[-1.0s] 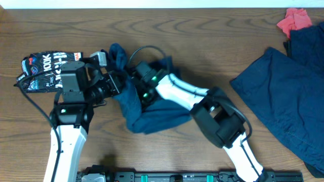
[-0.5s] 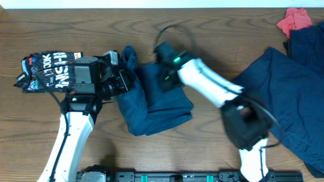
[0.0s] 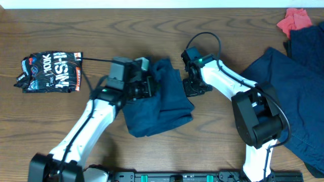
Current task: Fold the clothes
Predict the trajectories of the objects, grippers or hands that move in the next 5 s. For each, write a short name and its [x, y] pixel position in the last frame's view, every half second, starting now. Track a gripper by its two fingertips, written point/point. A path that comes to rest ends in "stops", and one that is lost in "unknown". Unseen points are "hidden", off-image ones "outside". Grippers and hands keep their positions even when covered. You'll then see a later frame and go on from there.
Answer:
navy blue shorts: [157, 100] [163, 103] [162, 102] [160, 107] [164, 100] [164, 100] [165, 98] [153, 89] [82, 71] [66, 72] [64, 78]
robot's left gripper: [160, 86]/[160, 85] [164, 87]/[178, 87] [134, 67]/[150, 66] [127, 96]/[144, 93] [131, 116]/[150, 109] [127, 88]/[147, 85] [151, 89]/[160, 88] [130, 63]/[131, 63] [44, 59]/[47, 55] [24, 80]/[35, 61] [52, 60]/[71, 46]
robot's right gripper: [194, 93]/[194, 93] [197, 100]/[197, 100] [188, 82]/[189, 82] [178, 116]/[179, 116] [192, 86]/[199, 86] [200, 74]/[210, 73] [201, 76]/[211, 75] [210, 79]/[221, 77] [213, 77]/[224, 76] [214, 78]/[224, 77] [214, 72]/[230, 72]

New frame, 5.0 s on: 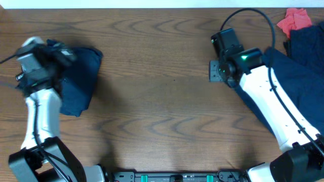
robot's left gripper: [52, 60]/[71, 46] [119, 82]/[142, 82] [100, 84]/[128, 86] [98, 89]/[126, 91] [98, 89]/[126, 91] [98, 89]/[126, 91] [98, 89]/[126, 91] [98, 89]/[126, 91] [93, 95]/[122, 97] [87, 94]/[115, 96] [92, 102]/[118, 103]
robot's right gripper: [214, 72]/[230, 72] [239, 66]/[263, 70] [256, 80]/[287, 87] [255, 120]/[286, 128] [255, 122]/[286, 130] [253, 95]/[285, 97] [236, 101]/[262, 101] stops

